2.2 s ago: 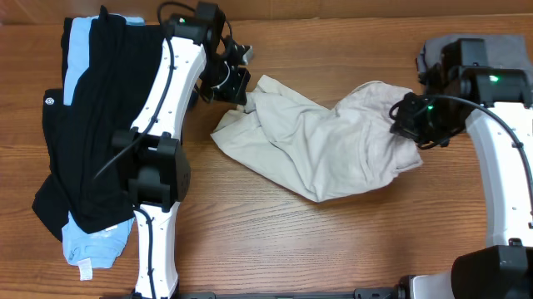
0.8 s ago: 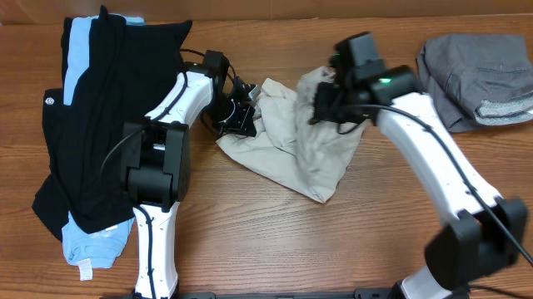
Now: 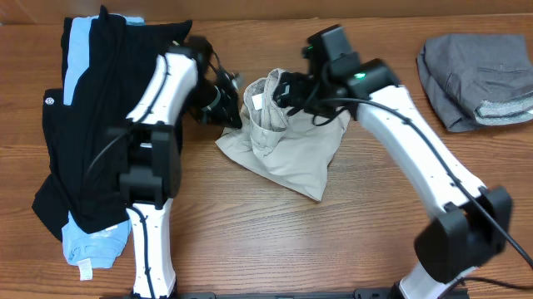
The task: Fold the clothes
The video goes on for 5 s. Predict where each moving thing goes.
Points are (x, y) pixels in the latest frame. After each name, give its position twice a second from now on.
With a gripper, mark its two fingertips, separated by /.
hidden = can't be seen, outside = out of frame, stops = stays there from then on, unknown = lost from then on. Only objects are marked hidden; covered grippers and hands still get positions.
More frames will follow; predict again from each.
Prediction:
beige shorts: (286, 139) (286, 139) (281, 140) (279, 145) (281, 142) (283, 140) (286, 137) (286, 139) (286, 139) (295, 134) (310, 125)
robot's left gripper: (237, 126)/(240, 126) (189, 70)/(200, 69) (176, 59)/(189, 58) (174, 58)/(189, 57) (174, 57)/(192, 56) (175, 57)/(195, 57) (170, 56)/(197, 55) (163, 53)/(201, 52) stops
robot's right gripper: (276, 98)/(306, 105) (292, 99)/(293, 99) (253, 127)/(253, 127) (244, 139)/(256, 141) (277, 90)/(301, 95) (290, 108)/(315, 113) (304, 112)/(329, 118) (286, 120)/(320, 124) (276, 150)/(314, 149) (282, 160)/(318, 159) (287, 167)/(322, 167)

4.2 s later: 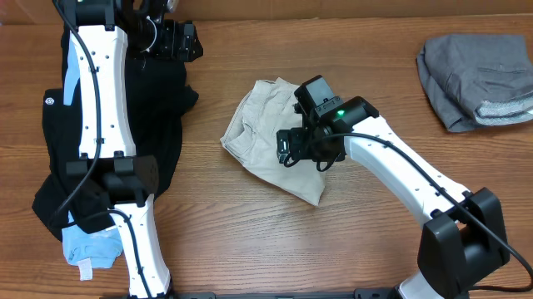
beige shorts: (286, 139) (301, 130) (316, 121) (355, 118) (360, 119) (366, 115) (365, 114) (364, 113) (370, 114) (373, 82) (444, 56)
robot's right gripper: (280, 155)/(317, 154) (284, 168)/(320, 167) (292, 162)/(327, 164) (356, 142)/(392, 153) (332, 91)/(373, 97) (304, 111)/(340, 112) (298, 107)/(332, 111) (311, 114)/(326, 115) (327, 124)/(329, 124) (378, 58)/(380, 59) (485, 21)/(488, 23)

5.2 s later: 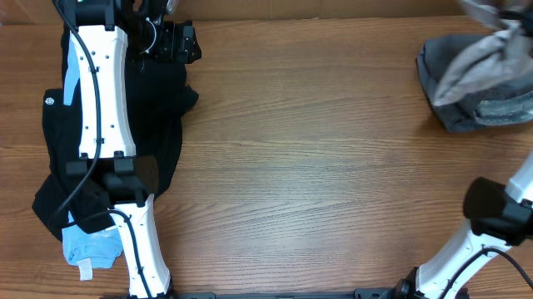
beige shorts: (491, 54) (492, 58) (493, 63) (492, 65) (487, 61) (484, 64) stops
robot's right gripper: outside outside (531, 31)/outside (462, 8)/(490, 33) outside (508, 71)/outside (512, 80)/outside outside (445, 13)/(474, 42) (447, 22)/(488, 40) (438, 1)/outside

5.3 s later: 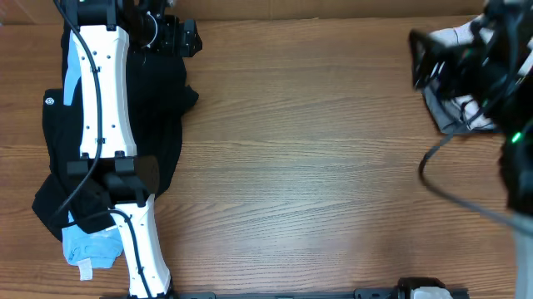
robot's left gripper: (163, 45)/(201, 46) (163, 45)/(201, 46) (163, 45)/(201, 46) (163, 45)/(201, 46) (163, 45)/(201, 46) (163, 45)/(201, 46) (163, 45)/(201, 46) (148, 48)/(192, 50) (130, 75)/(183, 87) (154, 133)/(203, 153) (159, 163)/(205, 179)
robot's right gripper: (409, 40)/(467, 30) (381, 135)/(428, 125) (371, 165)/(411, 158) (371, 170)/(410, 165) (374, 171)/(413, 168) stops

